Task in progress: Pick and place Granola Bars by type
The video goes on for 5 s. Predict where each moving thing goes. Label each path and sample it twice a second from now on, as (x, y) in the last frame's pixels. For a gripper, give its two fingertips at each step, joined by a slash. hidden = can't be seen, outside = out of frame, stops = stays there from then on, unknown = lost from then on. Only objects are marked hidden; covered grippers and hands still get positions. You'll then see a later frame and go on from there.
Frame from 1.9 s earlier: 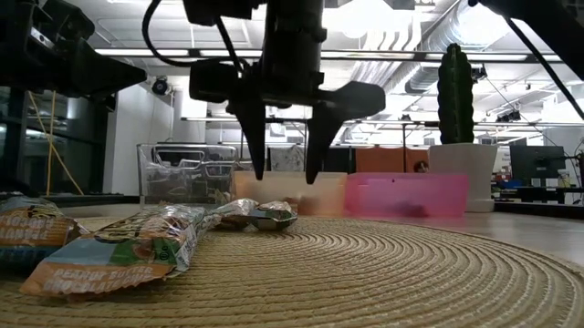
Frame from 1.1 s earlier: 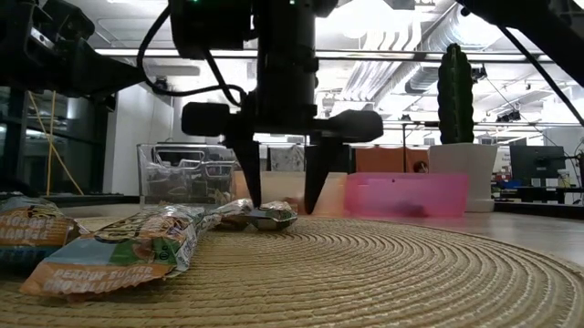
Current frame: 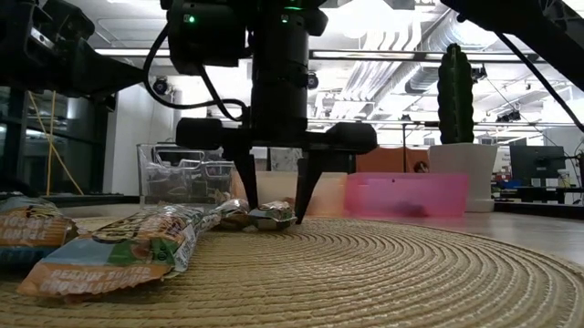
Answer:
green and silver granola bar: (272, 216) (273, 216) (275, 216) hidden hidden hidden hidden hidden (196, 36) (190, 82) (190, 126)
peanut butter chocolate granola bar: (123, 250) (117, 251) (110, 252) (105, 253) (99, 254) (93, 255) stops
orange and blue granola bar: (28, 233) (21, 233) (15, 234) (11, 233) (8, 232) stops
robot's right gripper: (259, 232)/(296, 231) (271, 229)/(294, 229) (278, 227)/(292, 226) (266, 176)/(279, 178) (214, 57)/(222, 62) outside outside outside outside (197, 76)/(200, 79) (203, 125)/(206, 128)

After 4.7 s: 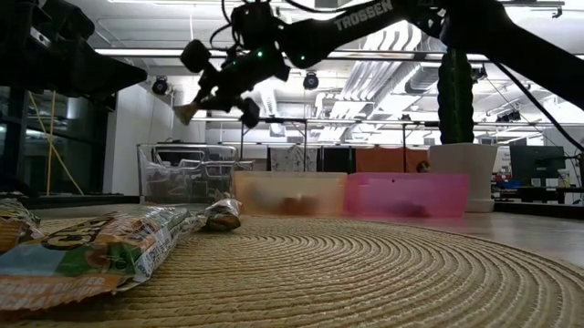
green and silver granola bar: (185, 112) (193, 135) (200, 158) (202, 174) (203, 187) (208, 200) stops
robot's right gripper: (192, 100)/(196, 104) (205, 128)/(208, 131) (208, 148)/(212, 151) (202, 165)/(206, 167) (198, 167)/(205, 171) (192, 154)/(205, 162) (198, 84)/(211, 94) outside/(216, 7) outside outside (76, 26)/(109, 60)

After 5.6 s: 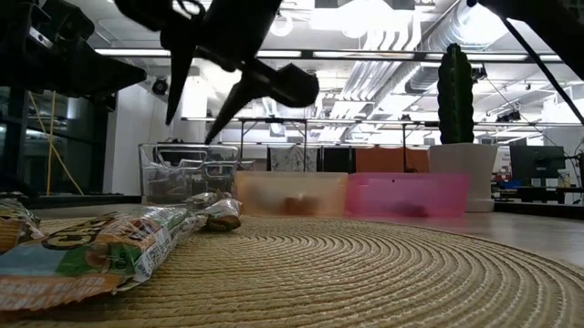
brown and silver granola bar: (220, 216) (220, 216) (220, 216) (220, 216) (219, 216) (215, 216) (214, 213) (217, 205) (223, 162) (231, 97) (239, 32)
robot's right gripper: (173, 125)/(206, 139) (201, 170)/(240, 179) (204, 202)/(244, 208) (206, 203)/(244, 209) (205, 220)/(245, 225) (202, 228)/(239, 232) (215, 231)/(238, 234) (228, 215)/(240, 217) (224, 198)/(235, 200) (218, 118)/(227, 122) (229, 34)/(236, 38)

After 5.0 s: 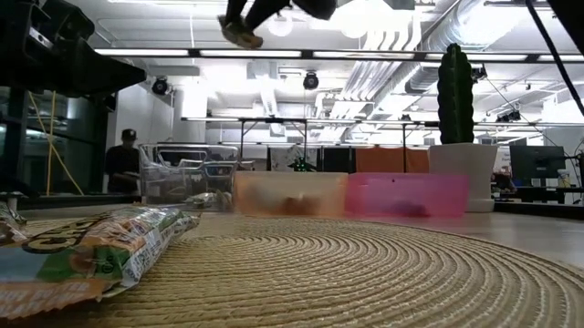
brown and silver granola bar: (239, 32) (214, 18) (188, 5) (196, 30) (192, 102) (196, 147) (207, 165) (210, 174) (217, 191) stops
robot's right gripper: (229, 34)/(236, 38) (210, 1)/(217, 5) outside (204, 9)/(208, 13) (200, 86)/(203, 89) (198, 144)/(201, 147) (207, 158)/(211, 160) (209, 161)/(214, 163) (208, 162)/(216, 166) (202, 134)/(212, 140) (202, 53)/(211, 62)

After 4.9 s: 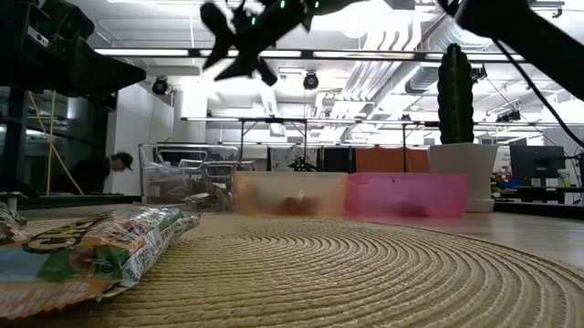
robot's left gripper: (140, 80)/(140, 80) (140, 80)/(140, 80) (140, 80)/(140, 80) (140, 80)/(140, 80) (140, 80)/(140, 80) (139, 72)/(138, 72) (140, 40)/(140, 40) (145, 46)/(145, 46) (146, 50)/(145, 50) (147, 58)/(147, 58) (147, 63)/(147, 63)
robot's right gripper: (203, 70)/(213, 78) outside outside outside outside outside outside outside outside/(461, 5) (480, 5)/(479, 10) (475, 17)/(475, 17)

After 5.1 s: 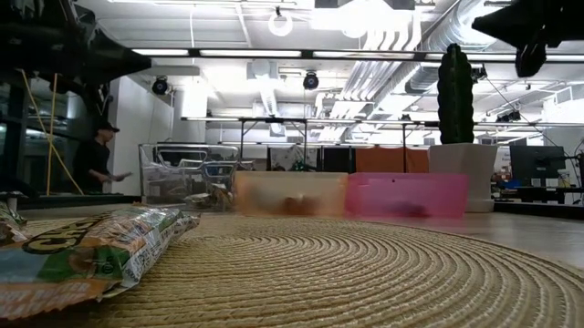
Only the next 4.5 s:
robot's left gripper: (148, 64)/(148, 64) (148, 66)/(148, 66) (148, 67)/(148, 67) (148, 66)/(148, 66) (146, 39)/(146, 39) outside outside outside outside outside
robot's right gripper: (472, 22)/(472, 22) (457, 55)/(457, 55) (449, 85)/(449, 85) (455, 84)/(455, 84) (464, 82)/(464, 82) stops

